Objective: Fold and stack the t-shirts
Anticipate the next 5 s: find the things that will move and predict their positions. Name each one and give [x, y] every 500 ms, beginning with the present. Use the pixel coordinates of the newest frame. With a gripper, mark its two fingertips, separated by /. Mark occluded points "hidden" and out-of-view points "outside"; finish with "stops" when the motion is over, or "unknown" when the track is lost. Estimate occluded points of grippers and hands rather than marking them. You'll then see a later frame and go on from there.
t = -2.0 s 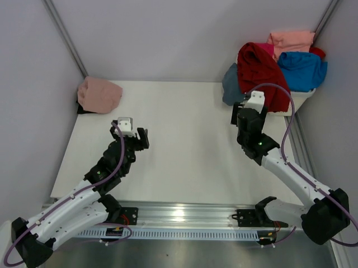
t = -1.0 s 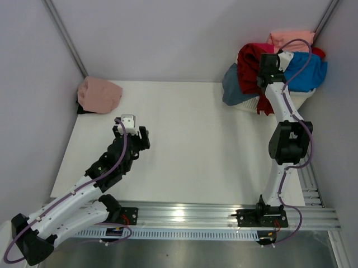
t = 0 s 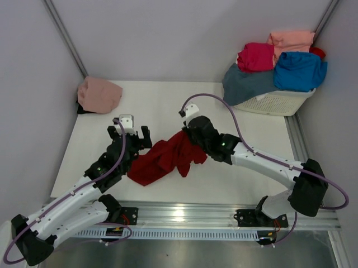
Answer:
dark red t-shirt: [169, 156] [175, 157] [177, 158] [177, 158] [176, 158] [167, 160] [163, 161] [162, 162] [158, 164] stops
robot's left gripper: [127, 130]/[148, 130] [144, 137]/[163, 139] [169, 163]/[185, 168] [171, 163]/[184, 166] [167, 157]/[167, 157] [146, 142]/[146, 142] [144, 146]/[144, 146] [145, 147]/[145, 147] [139, 148]/[149, 147] [158, 169]/[167, 171] [166, 181]/[175, 184]
robot's right gripper: [191, 129]/[191, 129] [199, 134]/[209, 130] [200, 135]/[218, 131] [210, 136]/[225, 134] [216, 138]/[226, 139] [208, 150]/[210, 150] [197, 153]/[207, 154] [191, 155]/[198, 155] [187, 154]/[198, 154] [191, 158]/[201, 157] [199, 158]/[210, 158]

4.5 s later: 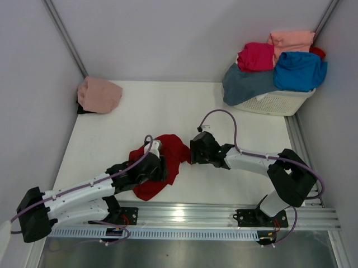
dark red t-shirt: [158, 165] [158, 165] [160, 165] [160, 165] [161, 165] [164, 167] [177, 155] [166, 149] [158, 152] [162, 152] [166, 151]
robot's left gripper: [159, 170]/[167, 172] [167, 182]/[175, 184] [175, 183]/[175, 183] [171, 176]/[179, 178] [175, 178]/[184, 181] [183, 177]/[183, 177] [184, 146]/[184, 146] [135, 119]/[135, 119] [135, 132]/[135, 132] [132, 137]/[132, 137] [132, 143]/[132, 143]
robot's right gripper: [191, 158]/[202, 157] [199, 158]/[210, 158] [201, 158]/[213, 158] [201, 158]/[213, 158] [201, 157]/[213, 157] [203, 157]/[214, 157] [202, 158]/[213, 158] [198, 159]/[209, 159] [193, 150]/[203, 151] [187, 134]/[197, 135] [177, 132]/[185, 133]

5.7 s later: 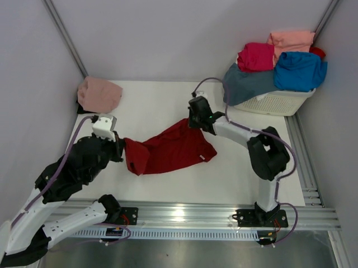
dark red t-shirt: [172, 149] [167, 130] [169, 117] [187, 115] [203, 143] [188, 153] [190, 152] stops
robot's left gripper: [124, 139]/[124, 139] [86, 118]/[86, 118] [87, 117]/[87, 117] [40, 119]/[40, 119] [68, 115]/[68, 115] [122, 119]/[122, 119] [117, 118]/[117, 118] stops
robot's right gripper: [192, 122]/[192, 122] [249, 66]/[249, 66] [246, 79]/[246, 79] [312, 73]/[312, 73] [292, 76]/[292, 76] [244, 99]/[244, 99] [244, 92]/[244, 92] [232, 86]/[232, 86] [221, 92]/[221, 92] [224, 97]/[225, 97] [212, 97]/[226, 97]

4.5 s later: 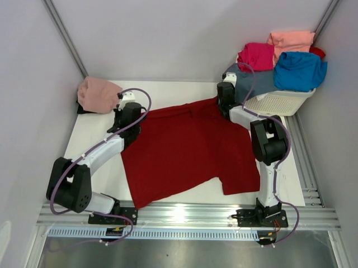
dark red t-shirt: [189, 150] [189, 150] [189, 150] [189, 150] [189, 150] [189, 150] [189, 150] [187, 132] [195, 113] [192, 115] [189, 123]
robot's left gripper: [116, 117]/[116, 117] [117, 117]/[117, 117] [119, 119]/[119, 119] [122, 121]/[122, 121] [124, 121]/[124, 121] [125, 122]/[125, 122] [124, 121]/[124, 121] [108, 111]/[108, 111] [96, 110]/[96, 110] [81, 113]/[81, 113] [79, 104]/[79, 104]
robot's right gripper: [224, 97]/[226, 97] [211, 97]/[225, 97] [210, 107]/[221, 107] [212, 108]/[221, 108] [213, 104]/[221, 104] [215, 104]/[216, 104] [216, 103]/[216, 103] [242, 43]/[242, 43] [293, 15]/[293, 15] [319, 26]/[319, 26] [310, 24]/[310, 24]

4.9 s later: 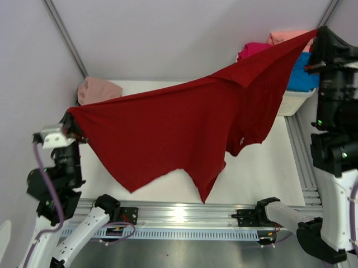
dark red t-shirt: [189, 119] [189, 140] [190, 126] [194, 129] [204, 140] [199, 156] [196, 167] stops
robot's left gripper: [71, 108]/[71, 108] [107, 109]/[107, 109] [110, 114]/[110, 114] [90, 113]/[90, 113] [54, 112]/[54, 112] [127, 98]/[127, 98] [134, 105]/[134, 105] [132, 109]/[133, 109] [120, 110]/[138, 111] [132, 125]/[141, 119] [133, 116]/[142, 110]
robot's right gripper: [322, 24]/[322, 24] [263, 51]/[263, 51] [263, 50]/[263, 50] [303, 52]/[303, 52] outside [256, 67]/[256, 67] [240, 90]/[240, 90] [240, 98]/[240, 98] [243, 98]/[243, 98] [241, 101]/[241, 101] [239, 101]/[239, 101]

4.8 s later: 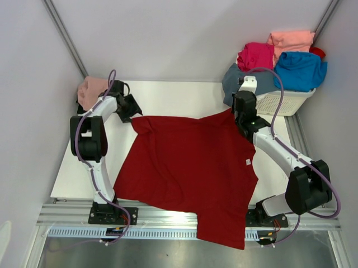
robot's left gripper: [133, 121]/[142, 115] [132, 114]/[138, 110] [128, 123]/[134, 120] [124, 121]/[137, 116] [131, 120]/[133, 120] [136, 122]/[136, 122] [138, 129]/[138, 129] [174, 139]/[174, 139] [137, 123]/[153, 118] [142, 128]/[156, 122] [153, 128]/[153, 128]

